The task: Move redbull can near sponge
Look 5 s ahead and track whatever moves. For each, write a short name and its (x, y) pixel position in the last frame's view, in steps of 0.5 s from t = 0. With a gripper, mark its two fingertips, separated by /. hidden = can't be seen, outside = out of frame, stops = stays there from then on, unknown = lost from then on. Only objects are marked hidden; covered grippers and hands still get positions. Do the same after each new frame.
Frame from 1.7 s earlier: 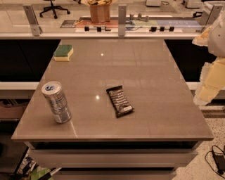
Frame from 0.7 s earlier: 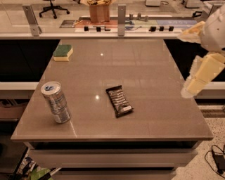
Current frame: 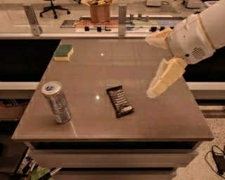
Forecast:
white gripper with yellow fingers: (149, 95)/(146, 39) (131, 105)/(129, 50) (112, 110)/(115, 56) (97, 112)/(104, 58) (88, 112)/(97, 58) (79, 115)/(91, 62) (71, 121)/(85, 71) (64, 126)/(79, 77) (57, 127)/(73, 79) (50, 121)/(62, 86) (49, 114)/(59, 90)

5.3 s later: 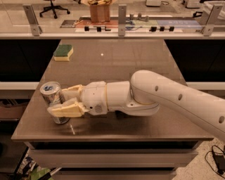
silver Red Bull can: (55, 103) (54, 104) (62, 92) (74, 75) (84, 57) (90, 43) (89, 39) (87, 38) (85, 39) (82, 43) (80, 45)
white gripper with yellow fingers: (49, 110)/(56, 93) (47, 111)/(55, 94) (56, 99)/(63, 83) (67, 80)/(75, 67) (77, 61)/(84, 50) (83, 47)/(90, 37) (82, 41)/(88, 33) (80, 40)/(86, 33) (78, 40)/(84, 34) (75, 44)/(81, 38) (73, 46)/(79, 40)

